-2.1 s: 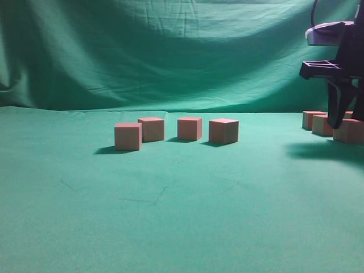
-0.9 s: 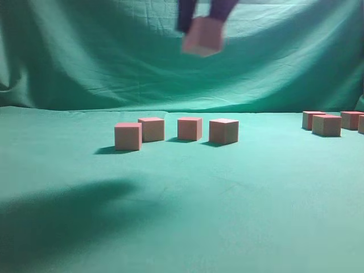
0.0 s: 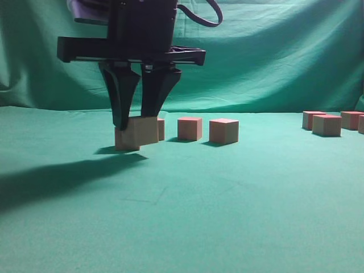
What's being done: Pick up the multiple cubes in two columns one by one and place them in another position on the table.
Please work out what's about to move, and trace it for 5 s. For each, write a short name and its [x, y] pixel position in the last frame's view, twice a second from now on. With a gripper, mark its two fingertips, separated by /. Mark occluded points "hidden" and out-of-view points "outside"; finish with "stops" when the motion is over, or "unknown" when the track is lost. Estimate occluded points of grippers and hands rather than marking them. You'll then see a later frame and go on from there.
pink cube: [140, 131] [145, 140] [142, 140] stops
black robot gripper: [120, 129]/[148, 123] [127, 140]/[153, 133] [123, 139]/[150, 132] [116, 140]/[154, 132] [107, 119]/[166, 110] [110, 72]/[168, 65] outside outside outside outside outside

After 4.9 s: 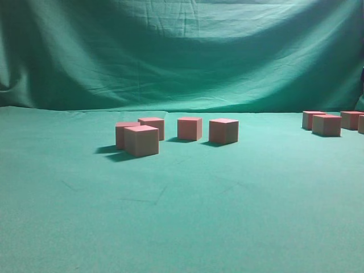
pink cube: hidden hidden [246, 26] [221, 59] [179, 113] [173, 143] stops
black robot gripper: outside outside [231, 22]/[260, 17] [207, 56]/[233, 51] [166, 113]/[189, 108] [161, 145]/[182, 136] [160, 148]/[182, 139] [177, 89]/[209, 78] [194, 29]/[236, 17] [291, 57]/[338, 51] [304, 110]/[349, 107]

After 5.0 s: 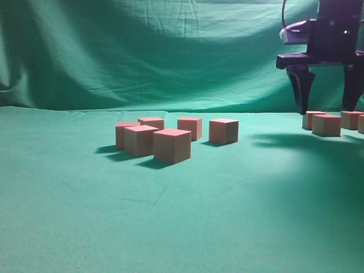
pink cube: [326, 125] [326, 125] [338, 106] [295, 35] [261, 46] [239, 92] [209, 103] [207, 126] [210, 149] [211, 153] [211, 153]
black robot gripper: [303, 114]/[348, 111] [304, 130]/[343, 126] [324, 112]/[349, 109] [277, 39]/[307, 33] [239, 52]/[276, 46] [217, 98]/[255, 95] [187, 108]/[224, 105] [188, 133]/[221, 126] [192, 159]/[224, 150] [193, 163]/[224, 154] [177, 134]/[242, 119]

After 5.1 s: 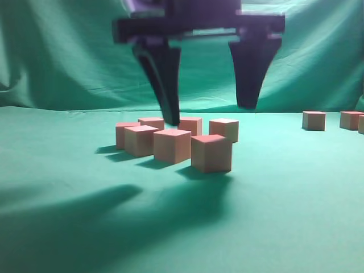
pink cube: [363, 124] [363, 124] [363, 124] [363, 124] [363, 124] hidden hidden hidden [209, 60] [208, 99] [210, 123]
black robot gripper: [172, 125]/[247, 109] [182, 8]/[253, 4] [335, 9]/[363, 3] [354, 96]/[363, 93] [358, 128]/[363, 125] outside outside outside [182, 68]/[227, 57] [187, 108]/[223, 95] [191, 132]/[223, 118]

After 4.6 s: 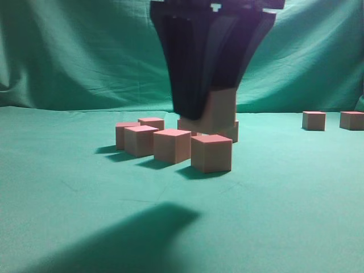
pink cube: [208, 110] [210, 127] [213, 143] [214, 159] [213, 169] stops
black robot gripper: [189, 118]/[222, 105] [192, 136]/[223, 122] [195, 154]/[224, 138] [196, 170]/[225, 153] [192, 180]/[227, 158] [180, 179]/[246, 135] outside outside outside [296, 104]/[336, 104] [303, 122]/[326, 122]

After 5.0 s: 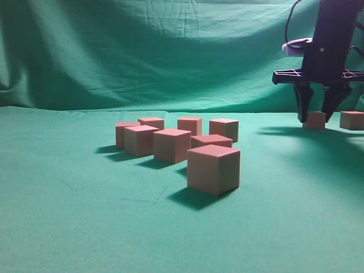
pink cube: [314, 121] hidden hidden [205, 0] [154, 54] [135, 116] [138, 157] [140, 161] [144, 165] [146, 174] [147, 176]
black robot gripper: [303, 122]/[326, 122] outside outside outside [98, 86]/[145, 67] [105, 128]/[145, 107] [113, 170]/[145, 149] [116, 174]/[146, 153] [118, 181]/[147, 157] [110, 197]/[145, 168] [67, 120]/[135, 98]

